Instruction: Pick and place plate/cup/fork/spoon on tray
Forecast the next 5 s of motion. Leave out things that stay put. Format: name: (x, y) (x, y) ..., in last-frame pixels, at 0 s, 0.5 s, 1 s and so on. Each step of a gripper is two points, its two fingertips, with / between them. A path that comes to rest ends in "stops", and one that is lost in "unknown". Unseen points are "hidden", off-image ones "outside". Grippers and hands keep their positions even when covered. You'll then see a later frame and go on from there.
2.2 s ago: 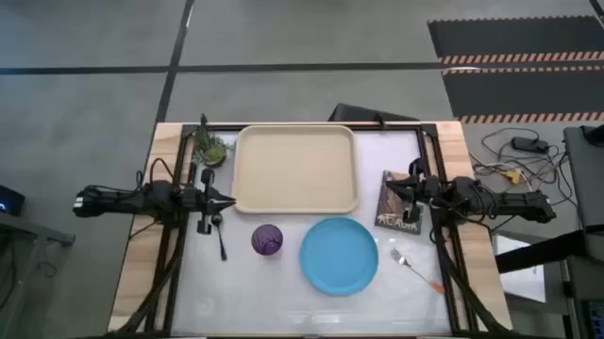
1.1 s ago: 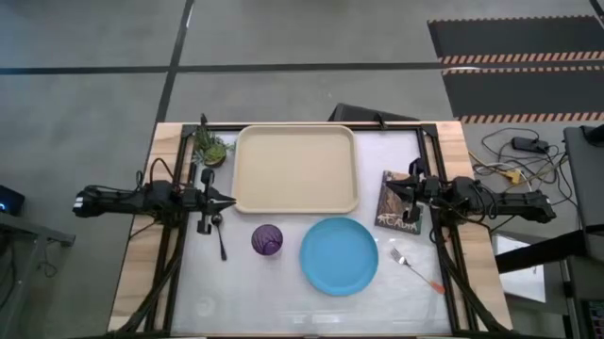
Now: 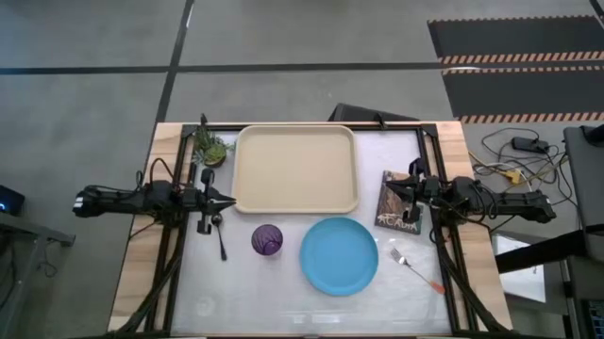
robot's left gripper: (238, 203)/(238, 203) (238, 203)/(238, 203) (238, 203)/(238, 203) (232, 195)/(232, 196) (221, 187)/(221, 188) (233, 183)/(232, 184) (278, 194)/(278, 195) (282, 209)/(282, 210) (266, 230)/(266, 231) (260, 224)/(262, 231) (266, 220)/(267, 232)
robot's right gripper: (380, 186)/(381, 186) (380, 186)/(381, 186) (381, 186)/(381, 186) (381, 184)/(381, 184) (396, 172)/(396, 172) (403, 169)/(403, 169) (400, 171)/(400, 171) stops

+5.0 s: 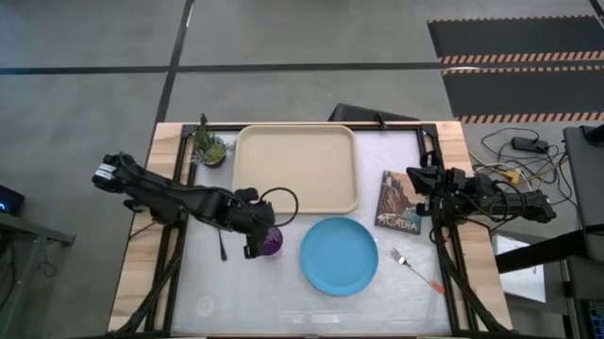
purple cup: (267, 240) (270, 234) (273, 228) (270, 199) (263, 155) (259, 137) (256, 135) stops
robot's left gripper: (266, 220)/(267, 232) (266, 224)/(266, 228) (270, 219)/(270, 219) (267, 170)/(267, 170) (251, 130)/(251, 130) (242, 120)/(242, 120) (244, 121)/(244, 121) (243, 119)/(246, 121) (242, 118)/(246, 120) (240, 113)/(245, 117) (259, 136)/(262, 141)

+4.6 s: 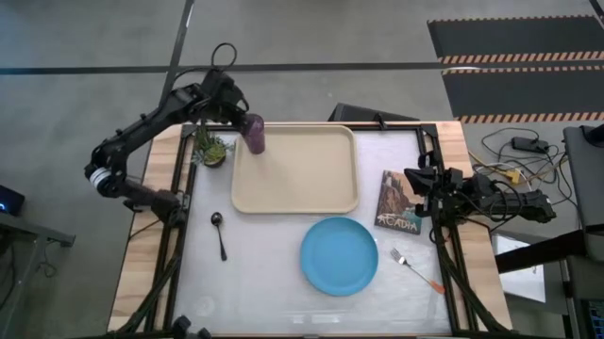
robot's left gripper: (242, 114)/(246, 118) (262, 145)/(265, 150) (264, 175)/(264, 182) (263, 177)/(263, 184) (263, 178)/(263, 184) (263, 178)/(263, 185) (260, 176)/(260, 183) stops
robot's right gripper: (394, 173)/(394, 173) (394, 174)/(394, 174) (380, 185)/(380, 185) (365, 202)/(365, 202) (359, 227)/(359, 227) (387, 257)/(387, 257) (408, 278)/(408, 278) (413, 274)/(413, 273) (415, 270)/(416, 269) (409, 269)/(415, 264) (407, 271)/(413, 265)

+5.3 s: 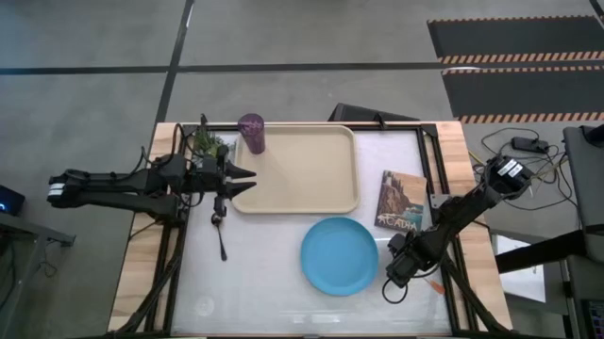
fork with orange handle: (417, 270) (417, 275) (398, 272) (354, 230) (351, 210) (347, 190) (345, 174) stops
robot's left gripper: (256, 174)/(256, 181) (256, 174)/(256, 181) (256, 174)/(257, 181) (243, 174)/(243, 181) (234, 172)/(234, 180) (233, 172)/(233, 180) (233, 172)/(233, 180) (233, 172)/(233, 180) (244, 177)/(244, 184) (255, 181)/(255, 188) (273, 199)/(273, 206)
robot's right gripper: (409, 269)/(412, 265) (412, 267)/(412, 267) (394, 259)/(394, 259) (354, 215)/(354, 215) (337, 182)/(337, 182) (340, 168)/(341, 168) (344, 165)/(344, 165) (341, 162)/(347, 161) (338, 195)/(340, 193) (344, 215)/(347, 210) (358, 234)/(362, 225)

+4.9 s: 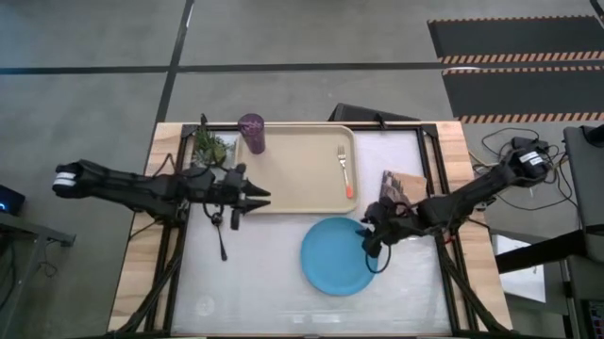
blue plate: (339, 256) (339, 256) (339, 256) (338, 256) (337, 256) (325, 267) (318, 245) (306, 196) (299, 169) (299, 168) (293, 170)
robot's left gripper: (271, 195)/(270, 201) (280, 219)/(279, 225) (299, 233)/(299, 239) (310, 229)/(311, 237) (309, 226)/(312, 237) (310, 232)/(310, 232) (307, 212)/(307, 212) (268, 151)/(268, 151) stops

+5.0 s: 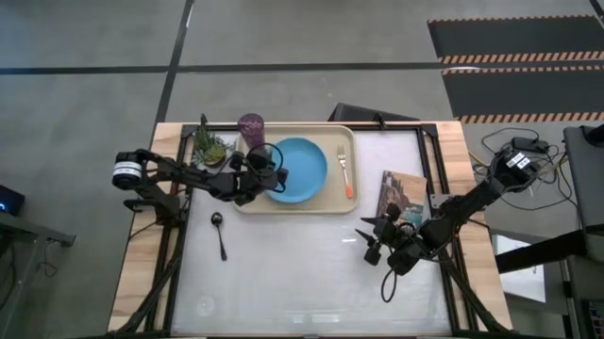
black spoon: (220, 235) (220, 235) (220, 235) (220, 235) (220, 235) (220, 235) (220, 235) (220, 235) (220, 235) (218, 240) (258, 244)
robot's left gripper: (267, 150)/(270, 152) (281, 161)/(284, 164) (267, 158)/(270, 163) (257, 161)/(259, 166) (239, 209)/(240, 210) (231, 227)/(231, 227) (208, 230)/(214, 232) (211, 227)/(221, 229) (215, 227)/(221, 229) (220, 232)/(221, 232) (265, 244)/(265, 244)
robot's right gripper: (356, 229)/(360, 220) (348, 232)/(351, 226) (334, 204)/(334, 204) (326, 181)/(326, 181) (323, 180)/(323, 180) (318, 178)/(318, 178) (321, 181)/(321, 181) (322, 182)/(322, 182) (322, 182)/(322, 182) (324, 183)/(324, 183) (325, 188)/(325, 188)

